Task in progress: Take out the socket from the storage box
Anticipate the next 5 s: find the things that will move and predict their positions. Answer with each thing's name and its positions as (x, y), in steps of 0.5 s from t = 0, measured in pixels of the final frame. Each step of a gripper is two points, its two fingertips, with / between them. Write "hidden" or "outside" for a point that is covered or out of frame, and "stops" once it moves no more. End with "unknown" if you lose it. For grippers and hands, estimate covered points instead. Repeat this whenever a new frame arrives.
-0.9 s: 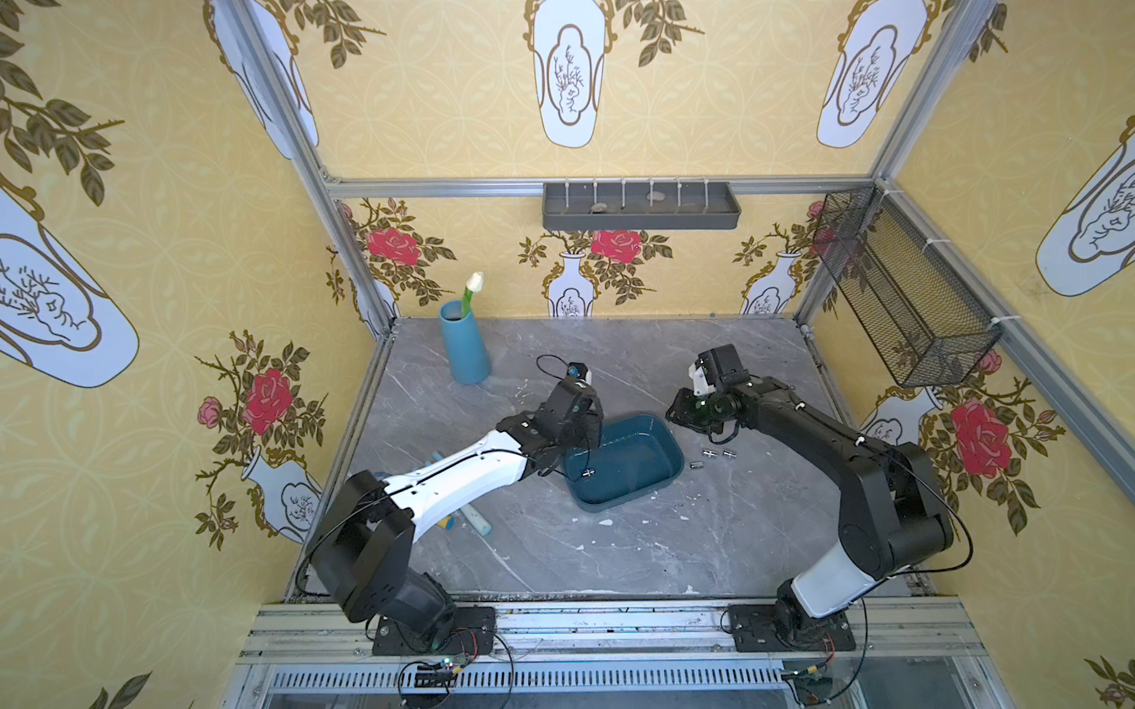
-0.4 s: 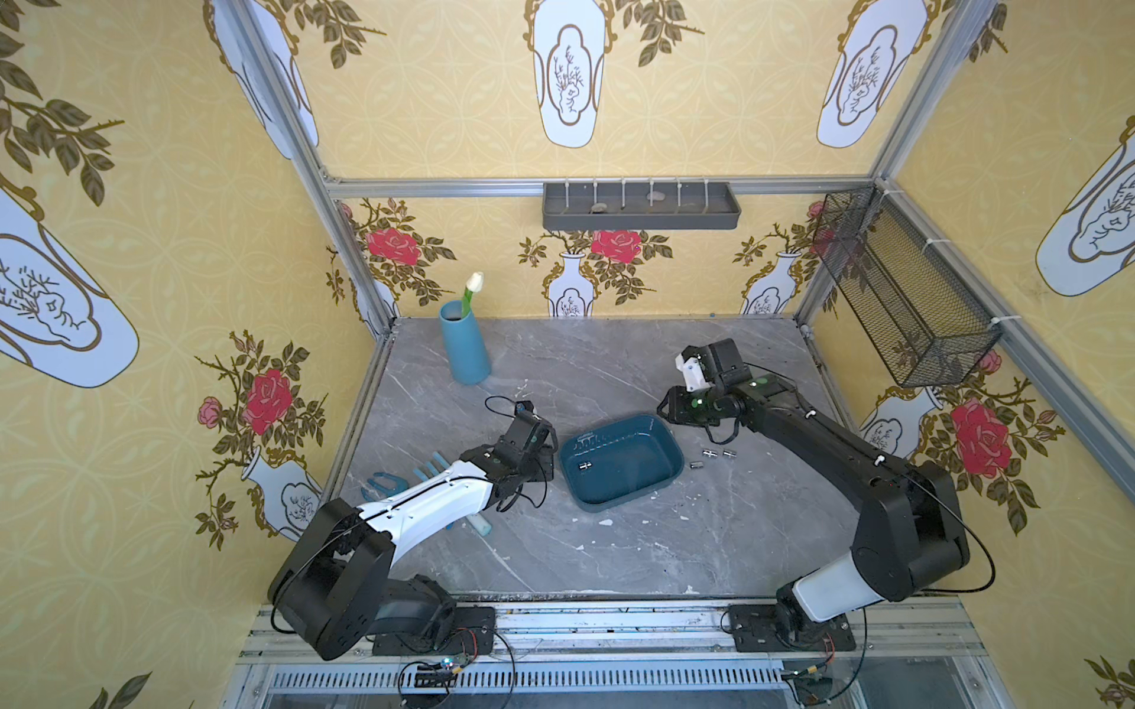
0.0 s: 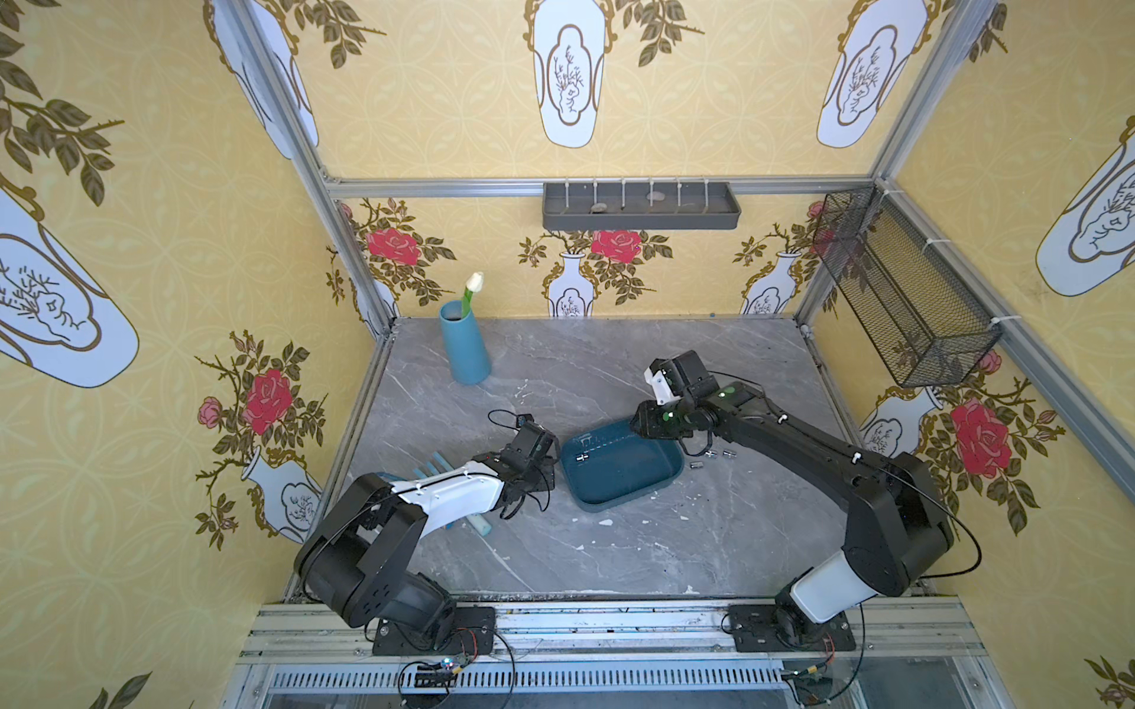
robot's left gripper: (535, 470)/(542, 470) (538, 467)/(548, 465) (528, 454)/(551, 450) (552, 434)/(577, 430) (579, 454)/(604, 450) (578, 460)/(601, 455) (573, 459)/(596, 454) (575, 457)/(593, 452) (579, 455)/(589, 452) (587, 435)/(598, 432) (524, 427)/(535, 423)
robot's right gripper: (632, 425)/(647, 426) (640, 421)/(658, 423) (662, 431)/(682, 435) (660, 436)/(678, 440) stops

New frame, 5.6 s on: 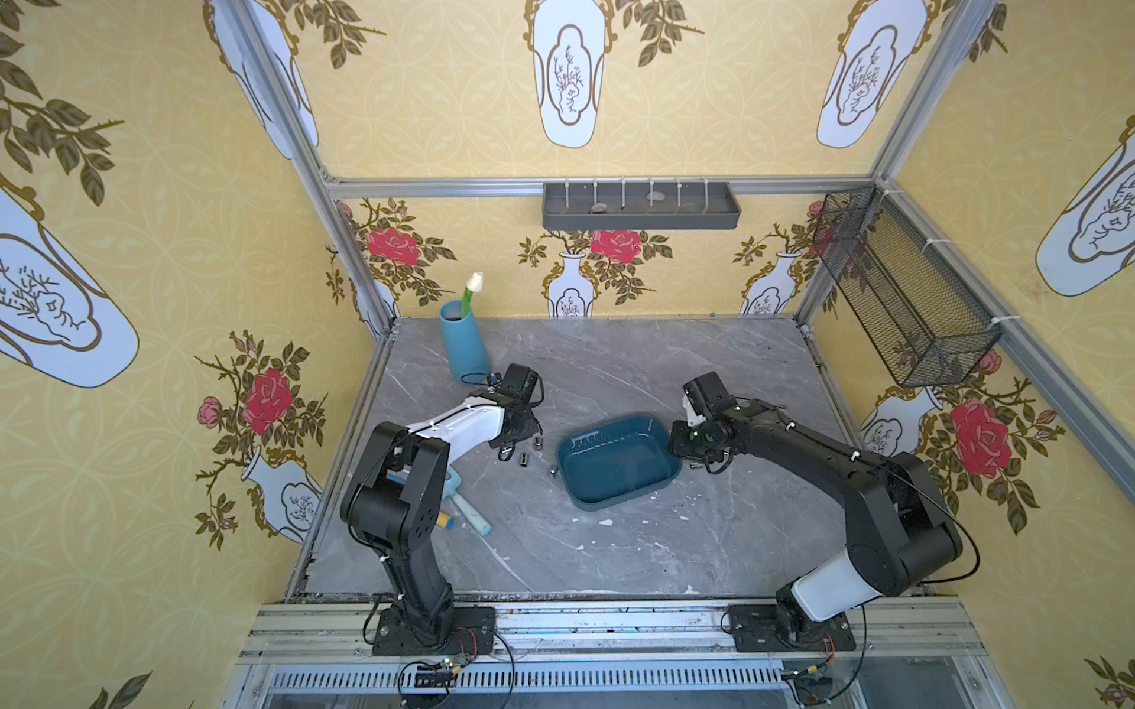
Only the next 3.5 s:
robot's left gripper: (509, 433)/(519, 428) (512, 434)/(521, 430) (512, 435)/(525, 429) (509, 435)/(527, 427) (504, 426)/(526, 416) (456, 392)/(501, 376) (396, 427)/(444, 411) (399, 435)/(446, 422)
robot's right gripper: (668, 449)/(684, 453) (668, 450)/(683, 453) (670, 442)/(686, 445) (682, 428)/(704, 434) (687, 425)/(709, 431) (711, 419)/(745, 428) (756, 426)/(801, 441) (754, 429)/(799, 439)

